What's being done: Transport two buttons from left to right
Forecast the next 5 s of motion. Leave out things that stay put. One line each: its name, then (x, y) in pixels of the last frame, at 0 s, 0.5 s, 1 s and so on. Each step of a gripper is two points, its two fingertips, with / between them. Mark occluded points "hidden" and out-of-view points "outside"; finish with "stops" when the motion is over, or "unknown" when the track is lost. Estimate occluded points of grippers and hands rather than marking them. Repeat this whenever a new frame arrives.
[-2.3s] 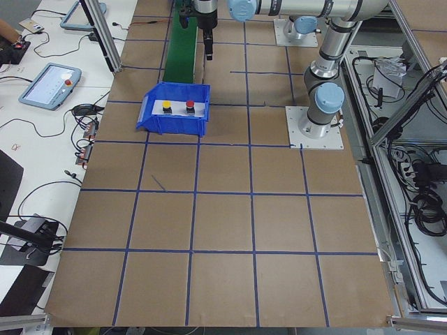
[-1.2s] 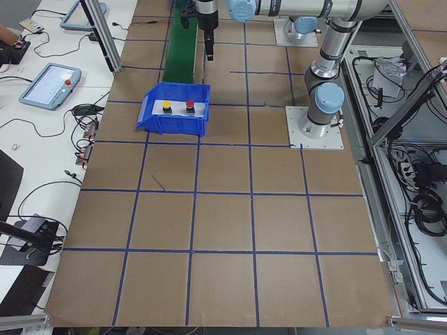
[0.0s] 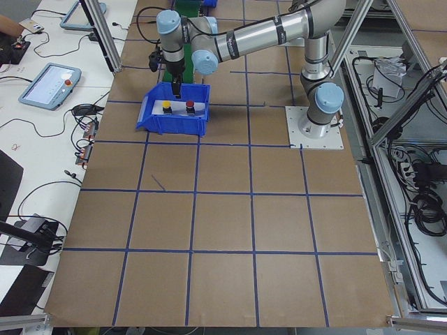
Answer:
red push button: (190, 107) (190, 107) (190, 107) (190, 107) (190, 107) (186, 96) (181, 80) (179, 71) (177, 67) (178, 69) (179, 70)
robot's left gripper: (179, 99)/(181, 85) (184, 110)/(186, 95) (189, 113)/(189, 99) (194, 115)/(193, 101) (194, 113)/(193, 104) (191, 107)/(191, 102) (184, 89)/(184, 84) (180, 68)/(181, 64) (181, 68)/(181, 64) (183, 73)/(182, 69) (182, 74)/(182, 70)

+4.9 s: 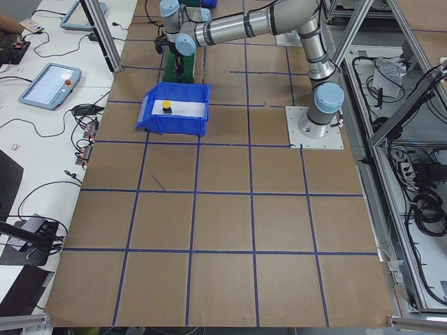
red push button: (179, 70) (179, 70) (179, 70) hidden hidden hidden hidden hidden hidden hidden (180, 56)
yellow push button: (167, 107) (167, 107) (167, 107) (167, 107) (167, 107) (167, 107) (167, 107) (167, 107) (168, 103) (173, 89) (177, 73)
robot's left gripper: (182, 74)/(182, 70) (178, 73)/(177, 63) (168, 73)/(166, 59) (162, 94)/(163, 79) (165, 110)/(167, 96) (167, 114)/(168, 100) (167, 114)/(167, 99) (166, 112)/(166, 103) (167, 108)/(167, 101) (173, 89)/(174, 83) (177, 71)/(177, 65)

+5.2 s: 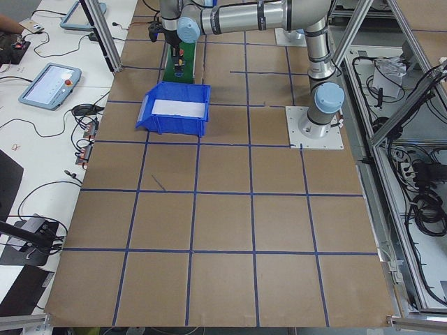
red push button: (180, 56) (180, 54) (181, 53) (181, 51) (181, 49) (182, 48) (182, 46) (182, 44) (182, 43) stops
yellow push button: (178, 67) (177, 68) (177, 69) (176, 70) (176, 68) (177, 66) (177, 64) (177, 62) (177, 60) (177, 58) (177, 56)
robot's left gripper: (177, 69)/(178, 64) (176, 71)/(176, 66) (176, 74)/(175, 68) (176, 73)/(176, 65) (178, 65)/(177, 52) (193, 64)/(191, 50) (209, 59)/(207, 45) (206, 60)/(205, 46) stops

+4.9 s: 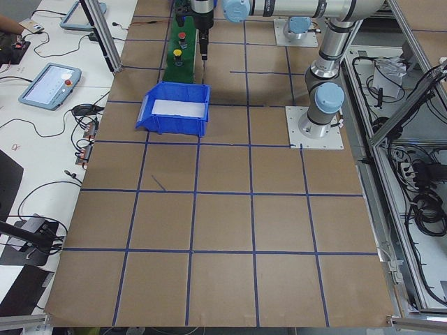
red push button: (182, 40) (183, 38) (183, 37) (183, 35) (183, 34) (184, 32) (184, 30) (184, 29) (184, 28) stops
yellow push button: (177, 57) (178, 55) (178, 53) (178, 52) (179, 50) (179, 48) (179, 47) (179, 45) (180, 43) stops

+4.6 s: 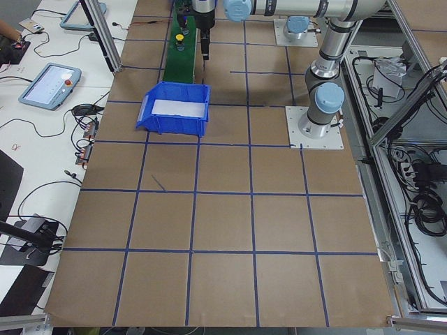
red push button: (184, 26) (184, 24) (184, 23) (184, 21) (185, 20) (185, 19) (185, 18) (185, 17) (185, 15) stops
yellow push button: (180, 41) (180, 40) (180, 38) (180, 37) (180, 35) (181, 34) (181, 33) (181, 31) (182, 30) stops
robot's right gripper: outside outside outside outside outside outside outside outside outside outside (196, 1)/(182, 1)

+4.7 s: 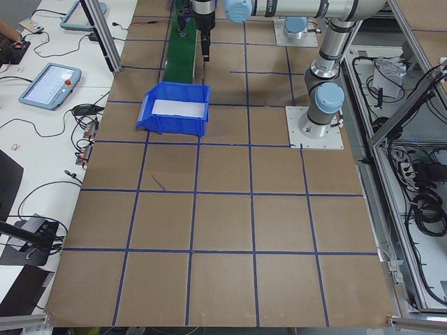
red push button: (186, 13) (186, 12) (186, 10) (186, 8) (186, 7) (186, 5) (186, 4) (186, 3) (186, 2) hidden hidden
robot's right gripper: outside (195, 4)/(181, 4) (190, 6)/(177, 8) (190, 6)/(176, 8) (190, 8)/(177, 10) (189, 9)/(179, 11) (186, 4)/(179, 5) outside outside outside outside

